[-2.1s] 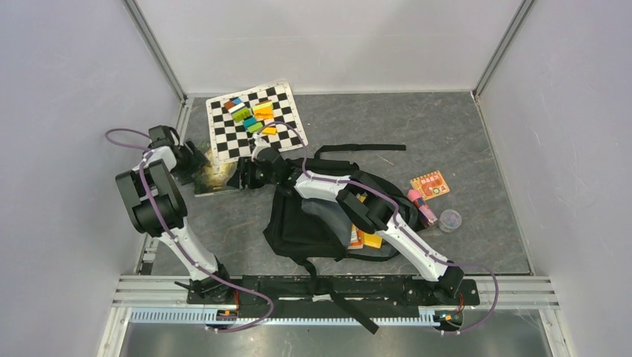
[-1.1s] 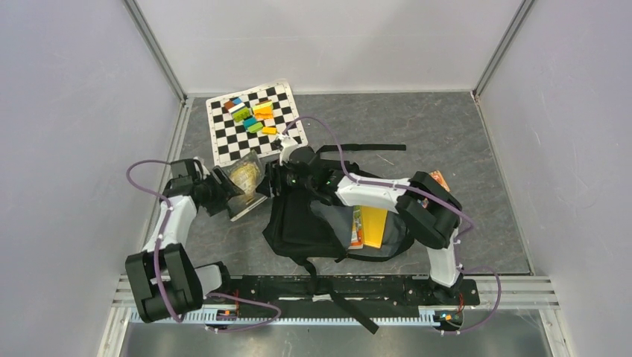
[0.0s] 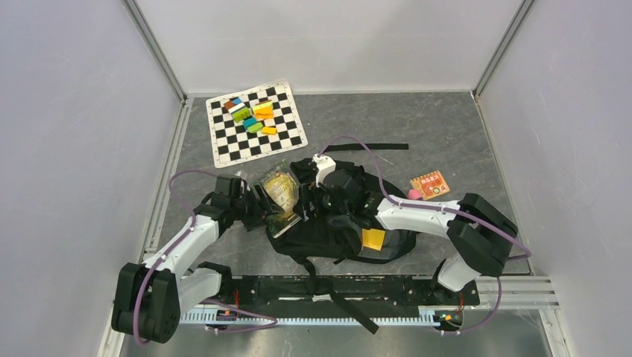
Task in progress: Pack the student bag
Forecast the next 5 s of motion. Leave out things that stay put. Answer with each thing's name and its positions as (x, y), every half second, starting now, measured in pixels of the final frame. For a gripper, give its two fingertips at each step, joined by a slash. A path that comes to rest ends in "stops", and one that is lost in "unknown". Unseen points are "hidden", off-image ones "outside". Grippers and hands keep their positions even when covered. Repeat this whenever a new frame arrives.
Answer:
black backpack: (342, 214) (342, 214) (340, 212) (339, 211) (339, 211) (324, 201) (315, 191) stops
dark green and gold book: (280, 197) (278, 198) (280, 183) (336, 108) (390, 146) (401, 155) (400, 167) (402, 182) (411, 188) (410, 196) (391, 207)
robot's left gripper: (268, 222)/(283, 211) (267, 225)/(282, 214) (249, 185)/(272, 181) (269, 193)/(295, 195) (266, 204)/(289, 202) (279, 192)/(279, 192) (258, 156)/(279, 151) (307, 176)/(333, 188) (330, 216)/(354, 233) (331, 205)/(331, 205) (313, 161)/(313, 161)
robot's right gripper: (295, 208)/(314, 199) (293, 195)/(295, 194) (290, 183)/(291, 182) (365, 111)/(365, 111) (410, 154)/(411, 154) (420, 161)/(420, 160) (420, 173)/(420, 172) (419, 192)/(419, 192) (427, 194)/(427, 193) (427, 201)/(428, 201) (414, 210)/(415, 210)

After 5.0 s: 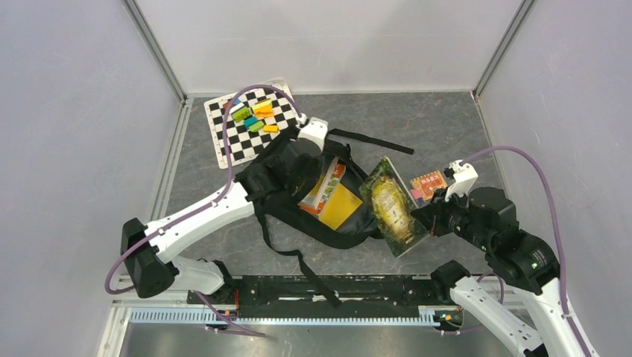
dark green and gold book: (393, 206) (368, 219) (353, 216) (346, 205) (344, 200) (336, 204) (325, 192) (315, 181) (310, 176) stops
robot's left gripper: (313, 160)/(313, 160) (311, 162)/(311, 162) (318, 166)/(318, 166) (314, 163)/(314, 163) (312, 163)/(312, 163) (320, 169)/(320, 169) (324, 171)/(324, 171) (325, 170)/(325, 170) (323, 168)/(323, 168) (315, 168)/(315, 168) (316, 196)/(321, 202)
robot's right gripper: (413, 210)/(414, 210) (384, 222)/(384, 222) (373, 214)/(373, 215) (370, 208)/(371, 208) (367, 201)/(368, 201) (356, 207)/(357, 207) (339, 181)/(340, 181) (326, 172)/(326, 173) (330, 174)/(348, 175) (360, 195)/(385, 189) (361, 212)/(361, 212)

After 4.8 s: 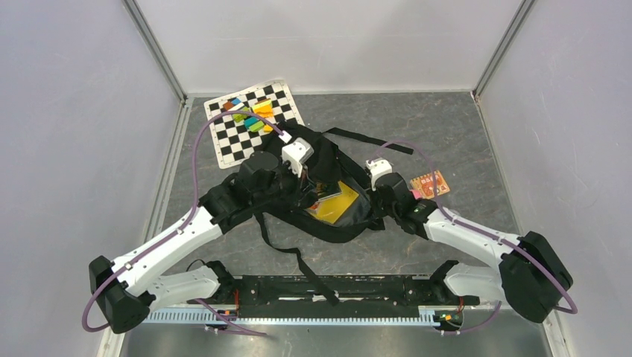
robot's left gripper: (316, 185)/(316, 185) (306, 210)/(319, 230) (312, 169)/(334, 183) (316, 159)/(336, 172) (315, 163)/(331, 172) (310, 164)/(327, 173) (313, 167)/(330, 174) (314, 168)/(331, 175) (314, 167)/(331, 175) (314, 166)/(337, 176) (345, 191)/(370, 202)
robot's right gripper: (371, 203)/(371, 203) (354, 231)/(364, 226) (368, 190)/(387, 184) (349, 166)/(361, 160) (345, 167)/(352, 163) (352, 163)/(352, 163) (367, 175)/(367, 175) (370, 195)/(370, 195) (366, 218)/(366, 218) (367, 230)/(367, 230) (369, 229)/(369, 229)

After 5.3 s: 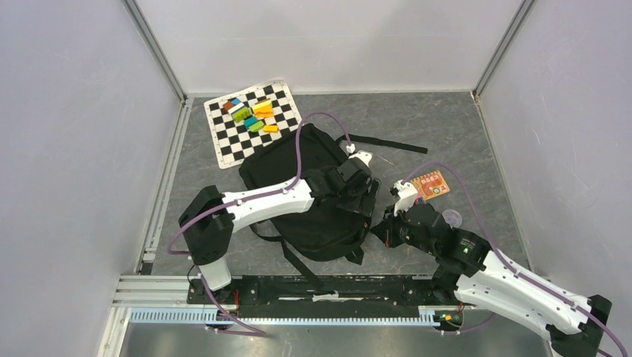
robot's left gripper: (347, 200)/(372, 209) (359, 207)/(367, 210) (367, 203)/(367, 203) (370, 192)/(370, 192) (371, 188)/(371, 188) (360, 171)/(380, 177) (306, 169)/(333, 175) (295, 233)/(318, 236) (313, 263)/(325, 261) (322, 243)/(322, 243) (303, 221)/(303, 221)
robot's right gripper: (371, 230)/(371, 230) (370, 229)/(370, 229) (364, 231)/(364, 231) (343, 248)/(343, 248) (314, 260)/(314, 260) (293, 253)/(300, 244) (337, 221)/(362, 206) (361, 208)/(388, 202) (356, 212)/(374, 208) (365, 211)/(365, 211) (371, 206)/(371, 206)

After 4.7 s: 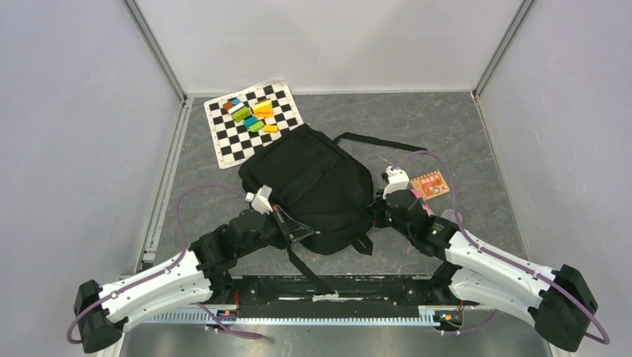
robot's left gripper: (313, 229)/(313, 229) (303, 223)/(303, 223) (310, 226)/(310, 226) (310, 226)/(310, 226) (304, 218)/(304, 218) (280, 215)/(280, 215) (261, 217)/(275, 210) (270, 174)/(297, 175) (283, 183)/(307, 189) (301, 189)/(301, 189) (327, 217)/(327, 217)
robot's right gripper: (368, 209)/(368, 209) (371, 204)/(374, 203) (335, 232)/(343, 207) (320, 245)/(321, 232) (331, 226)/(331, 226) (338, 228)/(338, 228) (341, 230)/(342, 228) (362, 187)/(390, 173) (374, 205)/(399, 200) (372, 205)/(372, 205) (363, 169)/(363, 169)

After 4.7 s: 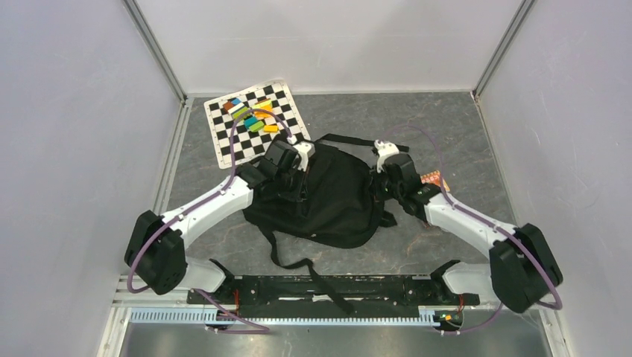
black backpack: (317, 194) (314, 203) (312, 211) stops
robot's left gripper: (308, 197)/(308, 197) (322, 216)/(341, 225) (271, 180)/(298, 185) (262, 185)/(288, 190) (263, 185)/(289, 190) (271, 183)/(295, 188) (287, 181)/(301, 186) (295, 185)/(303, 188) (299, 189)/(299, 190) (302, 189)/(302, 189) (306, 194)/(306, 194)
robot's right gripper: (370, 188)/(370, 188) (353, 165)/(358, 163) (344, 175)/(358, 164) (322, 209)/(336, 196) (304, 201)/(319, 189) (316, 190)/(316, 190) stops

